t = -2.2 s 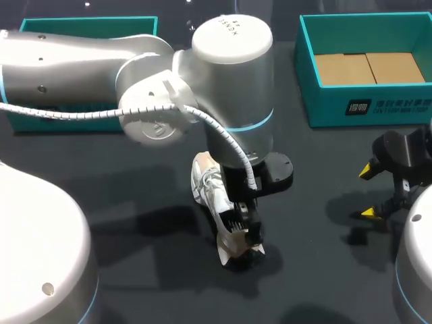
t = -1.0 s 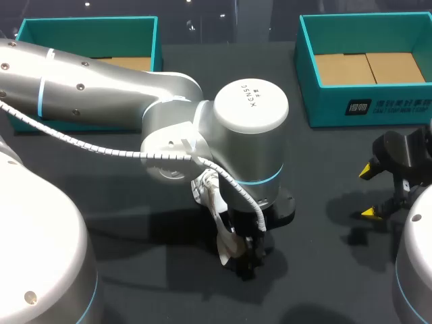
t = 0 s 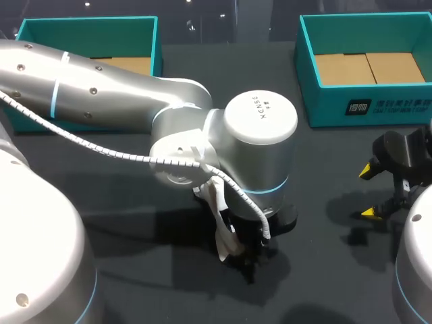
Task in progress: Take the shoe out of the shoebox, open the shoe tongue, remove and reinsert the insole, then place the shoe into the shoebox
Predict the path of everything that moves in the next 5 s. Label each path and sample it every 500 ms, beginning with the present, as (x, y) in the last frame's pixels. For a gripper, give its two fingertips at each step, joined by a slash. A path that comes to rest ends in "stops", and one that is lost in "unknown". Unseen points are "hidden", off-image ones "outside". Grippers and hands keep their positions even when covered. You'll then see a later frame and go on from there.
beige sneaker: (222, 205) (214, 186) (206, 167) (198, 148) (157, 109) (116, 69) (79, 35) (56, 19) (34, 3) (37, 2) (45, 2)
robot's left gripper: (247, 255)/(250, 263) (245, 248)/(248, 255) (228, 210)/(231, 217) (222, 201)/(224, 208) (180, 137)/(181, 144) (108, 82)/(108, 88) (77, 68)/(77, 73) (42, 45)/(40, 50) (18, 19)/(17, 23) (16, 12)/(14, 15) (1, 11)/outside

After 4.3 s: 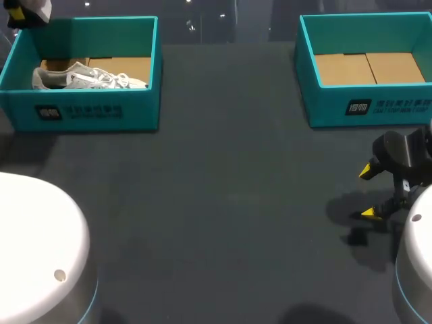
beige sneaker: (34, 1) (42, 2) (50, 3) (58, 4) (64, 8) (70, 17) (75, 27) (80, 36) (86, 42) (92, 48) (96, 52)
robot's left gripper: (20, 15)/(19, 18) (6, 12)/(2, 15) (1, 7)/outside outside outside (6, 14)/outside (21, 29)/(14, 28) (29, 33)/(22, 32) (37, 40)/(31, 40) (44, 47)/(38, 46) (49, 51)/(43, 50)

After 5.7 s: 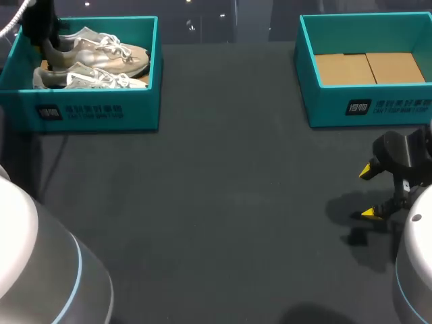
robot's left gripper: (52, 53)/(42, 53) (60, 48)/(35, 46) (56, 35)/(25, 34) (41, 28)/(6, 26) (38, 44)/(2, 41) (38, 56)/(2, 52) (47, 69)/(12, 66) (52, 80)/(21, 77) (50, 88)/(28, 86) (50, 95)/(25, 91) (47, 99)/(31, 96)

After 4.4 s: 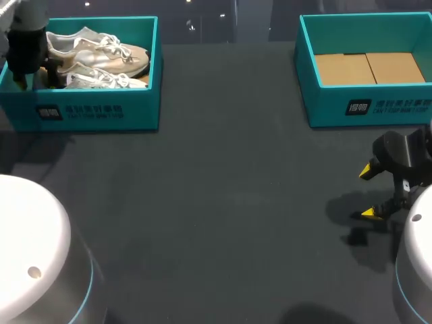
white sneaker with black logo: (91, 86) (90, 88) (90, 89) (83, 80) (75, 61) (72, 50) (70, 42) (77, 35) (96, 32) (139, 62) (187, 101)
robot's left gripper: (50, 94)/(26, 90) (48, 98)/(29, 95) (39, 99)/(32, 97) (29, 91)/(22, 90) (17, 66)/(11, 66) (8, 50)/(1, 49) (4, 40)/outside (5, 30)/outside (18, 29)/(10, 29) (64, 62)/(56, 62) (110, 100)/(102, 100)

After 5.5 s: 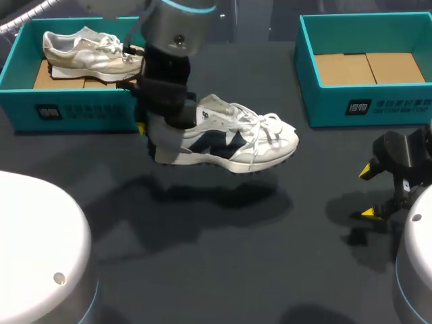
white sneaker with black logo: (220, 136) (243, 173) (251, 194) (254, 199) (257, 203) (259, 208) stops
robot's left gripper: (148, 131)/(140, 130) (174, 166)/(167, 165) (185, 186)/(179, 186) (193, 200)/(186, 199) (197, 203)/(190, 203) (213, 194)/(181, 195) (194, 183)/(154, 190) (190, 166)/(152, 181) (178, 165)/(148, 191) (164, 166)/(149, 198) (153, 174)/(152, 204)

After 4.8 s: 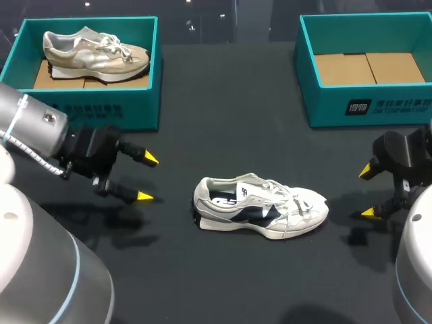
robot's left gripper: (155, 168)/(150, 199) (152, 181)/(150, 212) (152, 180)/(146, 210) (160, 183)/(156, 214) (175, 186)/(172, 217) (186, 190)/(184, 221) (198, 192)/(196, 223) (207, 191)/(206, 222) (216, 192)/(213, 222) (226, 194)/(223, 223) (226, 195)/(224, 222)

